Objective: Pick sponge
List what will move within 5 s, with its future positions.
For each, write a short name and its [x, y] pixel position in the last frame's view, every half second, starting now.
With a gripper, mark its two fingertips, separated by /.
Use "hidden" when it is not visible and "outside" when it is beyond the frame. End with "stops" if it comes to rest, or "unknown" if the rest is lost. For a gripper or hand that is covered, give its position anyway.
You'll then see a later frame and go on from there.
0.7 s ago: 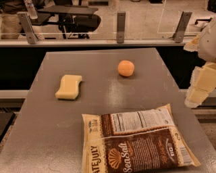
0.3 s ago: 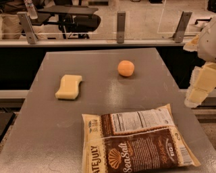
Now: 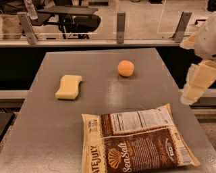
yellow sponge: [69, 87] [69, 87] [69, 87] [69, 87] [69, 87] [69, 87] [69, 87] [69, 87] [69, 89] [70, 89] [72, 84]
robot gripper: [186, 102]/[182, 46] [154, 91]/[150, 36] [129, 87]/[119, 37] [107, 90]/[89, 45] [94, 95]/[72, 55] [87, 97]/[63, 64] [85, 96]/[62, 69] [84, 95]/[62, 75] [81, 94]/[63, 79] [77, 91]/[66, 81] [74, 85]/[69, 78]

